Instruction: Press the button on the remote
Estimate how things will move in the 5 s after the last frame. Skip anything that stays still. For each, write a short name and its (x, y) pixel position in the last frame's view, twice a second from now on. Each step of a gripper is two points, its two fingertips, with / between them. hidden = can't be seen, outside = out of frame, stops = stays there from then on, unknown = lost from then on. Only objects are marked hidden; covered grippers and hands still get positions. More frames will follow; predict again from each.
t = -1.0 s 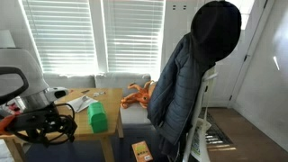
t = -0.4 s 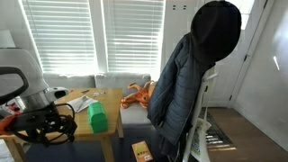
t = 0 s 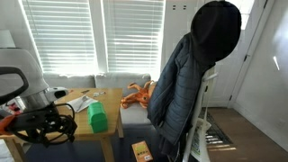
gripper: (73, 140)/(50, 146) (73, 140)/(50, 146) (57, 125)/(34, 131) (49, 111)/(37, 114) (43, 111)/(43, 111) (47, 114)/(46, 114) (47, 115)/(47, 115) (50, 117)/(50, 117) (54, 117)/(53, 117) (56, 118)/(56, 118) (56, 118)/(56, 118)

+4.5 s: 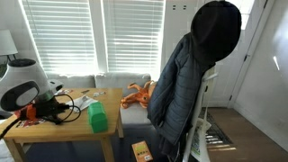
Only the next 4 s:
gripper: (56, 118)/(56, 118) (56, 118)/(56, 118) (55, 118)/(55, 118) (55, 118)/(55, 118) (55, 118)/(55, 118) (55, 118)/(55, 118) (56, 116)/(56, 116) (53, 116)/(51, 116) (46, 109)/(31, 110)

